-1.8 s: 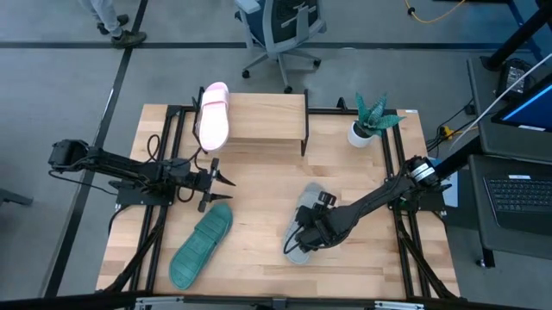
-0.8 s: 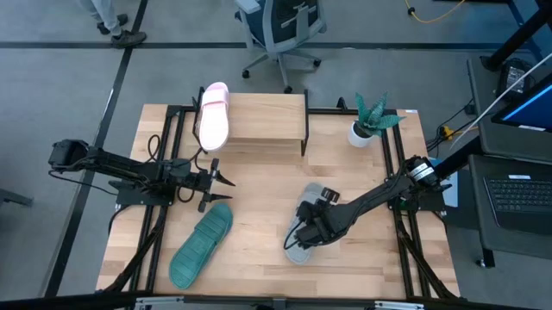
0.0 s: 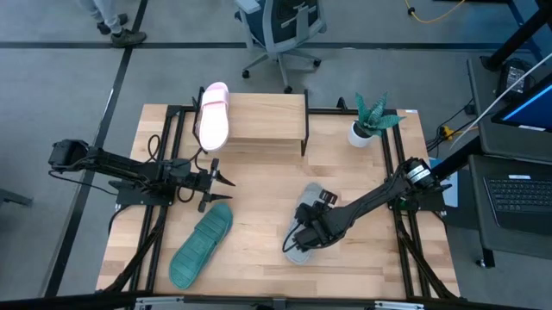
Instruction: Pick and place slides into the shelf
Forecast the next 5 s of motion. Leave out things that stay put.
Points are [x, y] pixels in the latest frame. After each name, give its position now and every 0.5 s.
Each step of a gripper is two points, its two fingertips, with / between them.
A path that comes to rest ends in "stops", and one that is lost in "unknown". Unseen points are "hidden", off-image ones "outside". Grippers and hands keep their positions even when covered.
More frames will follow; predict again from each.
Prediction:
gray slide sandal: [305, 223] [305, 221] [305, 218] [305, 216] [302, 212] [299, 209] [296, 208] [294, 208] [290, 206] [282, 198] [273, 177]
robot's right gripper: [309, 213]/[313, 207] [309, 207]/[312, 203] [311, 204]/[313, 202] [312, 204]/[312, 203] [308, 203]/[308, 203] [303, 199]/[303, 199] [301, 199]/[301, 199] [299, 199]/[299, 199] [296, 199]/[296, 199] [287, 191]/[287, 191] [276, 166]/[276, 166]

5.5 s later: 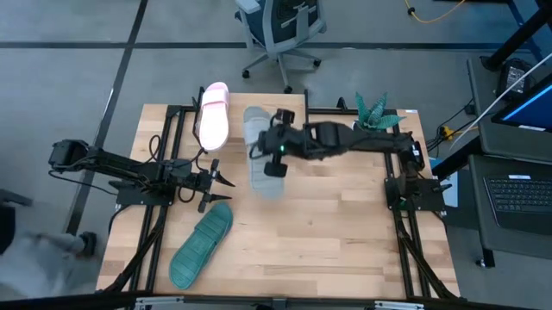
gray slide sandal: [263, 152] [257, 131] [255, 126] [255, 122] stops
robot's right gripper: [263, 139]/[263, 139] [259, 117]/[259, 117] [256, 105]/[256, 105] [256, 105]/[256, 105] [252, 100]/[252, 100] [254, 102]/[254, 102] [255, 102]/[255, 102] [255, 105]/[255, 105] [252, 110]/[253, 106] [249, 103]/[251, 97] [249, 156]/[249, 150]

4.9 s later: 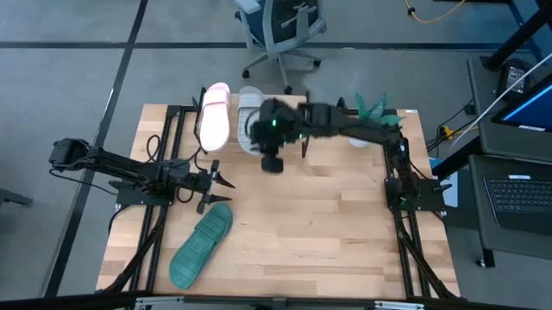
robot's left gripper: [236, 189]/[232, 199] [233, 200]/[228, 211] [233, 200]/[228, 212] [232, 202]/[227, 213] [229, 213]/[222, 224] [210, 223]/[204, 234] [207, 223]/[201, 233] [207, 220]/[203, 230] stops
robot's right gripper: [252, 150]/[252, 145] [239, 194]/[239, 188] [269, 203]/[269, 197] [290, 213]/[289, 207] stops

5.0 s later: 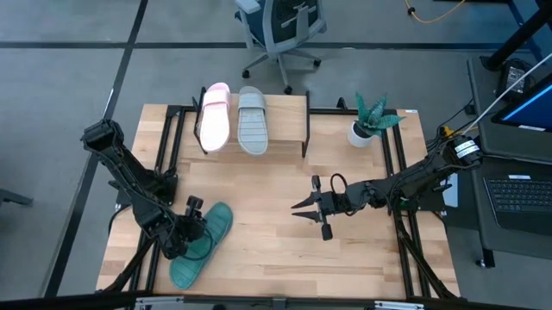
green slide sandal: [201, 245] [201, 245] [207, 240] [233, 229] [249, 211] [255, 202] [256, 201] [257, 201] [261, 202] [267, 206] [273, 210]
robot's left gripper: [207, 221]/[204, 229] [205, 226]/[205, 227] [213, 223]/[213, 223] [234, 208]/[234, 209] [251, 191]/[251, 191] [255, 180]/[255, 180] [255, 179]/[255, 180] [256, 180]/[256, 180] [257, 182]/[257, 182] [258, 186]/[259, 188] [260, 201]/[260, 205]
robot's right gripper: [293, 215]/[292, 209] [293, 215]/[292, 209] [292, 214]/[291, 208] [290, 213]/[289, 206] [279, 208]/[279, 192] [263, 199]/[267, 184] [256, 198]/[260, 184] [263, 190]/[267, 178] [264, 186]/[267, 178] [266, 183]/[266, 183] [269, 189]/[270, 188]

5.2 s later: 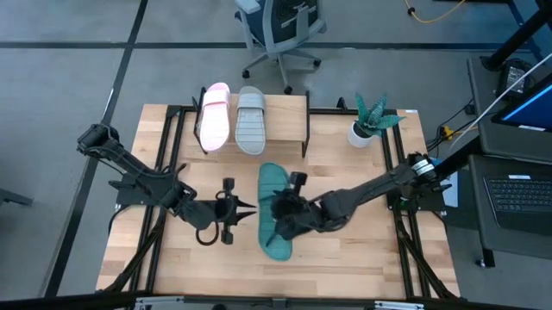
green slide sandal: [275, 212] [280, 182] [284, 153] [287, 134] [285, 130] stops
robot's right gripper: [274, 194]/[274, 193] [283, 174]/[283, 173] [286, 134]/[286, 133] [289, 107]/[289, 106] [289, 103]/[289, 102] [287, 104]/[288, 104] [287, 106]/[287, 105] [285, 107]/[285, 105] [285, 109]/[287, 106] [285, 113]/[289, 105] [285, 119]/[290, 109]

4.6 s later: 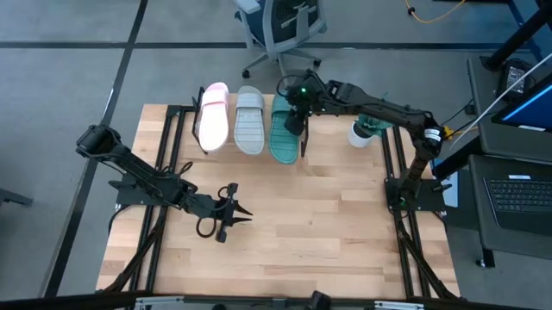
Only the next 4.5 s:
robot's left gripper: [253, 216]/[252, 219] [252, 214]/[252, 218] [239, 190]/[238, 194] [221, 179]/[221, 182] [222, 168]/[222, 172] stops
robot's right gripper: [286, 114]/[291, 105] [284, 123]/[289, 113] [279, 158]/[282, 145] [283, 200]/[284, 187] [294, 215]/[293, 201] [318, 203]/[317, 190] [328, 200]/[327, 188] [344, 197]/[343, 184] stops

